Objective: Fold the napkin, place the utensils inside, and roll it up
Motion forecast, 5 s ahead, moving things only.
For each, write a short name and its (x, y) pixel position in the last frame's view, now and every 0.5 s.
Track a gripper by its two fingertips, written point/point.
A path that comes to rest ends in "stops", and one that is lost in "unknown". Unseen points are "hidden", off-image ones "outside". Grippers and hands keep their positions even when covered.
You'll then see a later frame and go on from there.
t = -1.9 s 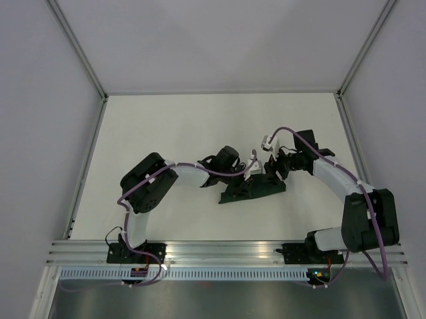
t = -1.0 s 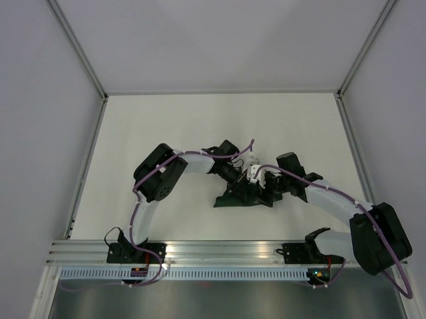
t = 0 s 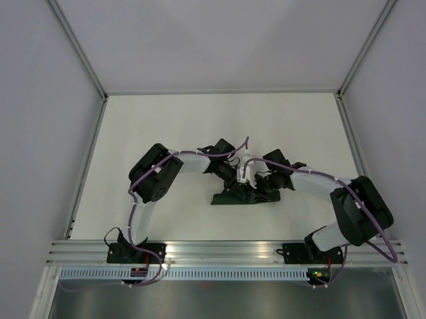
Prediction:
robot's left gripper: (244, 198)/(246, 201) (236, 187)/(239, 191) (226, 169)/(231, 175) (241, 189)/(245, 200) (245, 188)/(250, 208) (247, 197)/(249, 205) (251, 199)/(252, 204) (252, 198)/(253, 203) (251, 196)/(252, 199) stops
robot's right gripper: (250, 201)/(250, 197) (249, 199)/(248, 197) (251, 202)/(251, 201) (251, 203)/(251, 202) (252, 203)/(252, 202) (252, 202)/(252, 202) (254, 202)/(254, 201) (255, 193)/(257, 188) (261, 176)/(266, 167) (265, 190)/(270, 177) (257, 205)/(258, 188)

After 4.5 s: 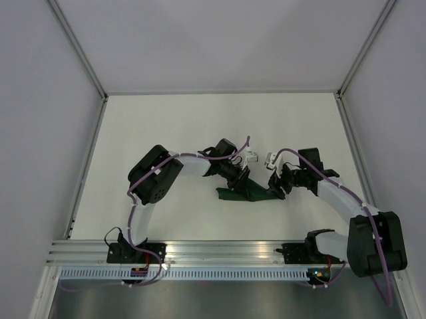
robot's left gripper: (249, 195)/(250, 197) (249, 196)/(249, 197) (248, 197)/(249, 198) (247, 194)/(250, 197) (237, 180)/(241, 185) (219, 166)/(225, 172) (236, 178)/(243, 191) (248, 187)/(251, 203) (249, 189)/(251, 198) (251, 192)/(252, 197) (251, 192)/(252, 197)
robot's right gripper: (265, 192)/(269, 178) (256, 204)/(258, 188) (255, 202)/(255, 191) (254, 198)/(255, 194) (252, 198)/(252, 194) (250, 194)/(250, 191) (251, 196)/(251, 195) (253, 198)/(253, 197) (254, 198)/(254, 197) (255, 198)/(255, 196) (257, 189)/(259, 182)

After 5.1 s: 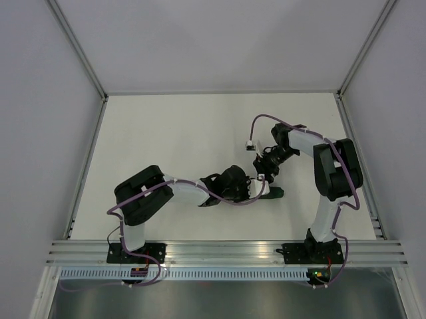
dark green napkin: (250, 192) (247, 189) (248, 188) (247, 190) (247, 191) (247, 191) (245, 187) (243, 174) (246, 162) (255, 146) (261, 134)
robot's left gripper: (251, 192)/(252, 197) (248, 188)/(249, 192) (250, 188)/(251, 191) (250, 191)/(250, 192) (249, 191)/(250, 193) (250, 190)/(252, 193) (243, 171)/(247, 175) (222, 148)/(229, 151) (219, 152)/(226, 155) (216, 159)/(224, 161) (216, 163)/(223, 166)
robot's right gripper: (258, 187)/(260, 180) (266, 173)/(271, 164) (265, 189)/(270, 174) (255, 200)/(257, 184) (254, 199)/(255, 186) (255, 195)/(255, 190) (252, 191)/(253, 188) (249, 178)/(250, 175) (250, 168)/(252, 166) (256, 152)/(259, 152) (261, 139)/(263, 140)

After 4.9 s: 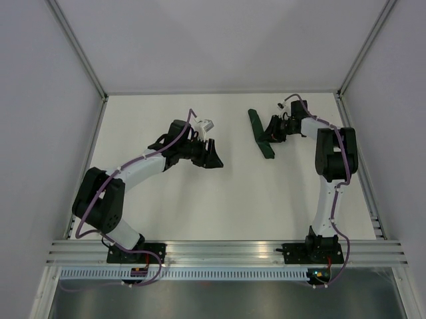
dark green napkin: (261, 134) (262, 135) (263, 137) (263, 140) (262, 143) stops
robot's left gripper: (216, 162)/(223, 165) (216, 163)/(223, 166) (234, 163)/(242, 165) (245, 150)/(254, 149) (248, 149)/(257, 148) (249, 148)/(258, 146) (250, 147)/(259, 146) (250, 147)/(259, 146) (252, 147)/(261, 146) (240, 142)/(251, 141) (201, 135)/(215, 137)
robot's right gripper: (261, 140)/(263, 141) (261, 140)/(263, 142) (261, 141)/(264, 143) (261, 144)/(264, 147) (261, 148)/(264, 151) (261, 150)/(264, 154) (260, 148)/(266, 154) (261, 147)/(269, 153) (264, 146)/(272, 152) (284, 133)/(292, 138) (311, 133)/(324, 133)

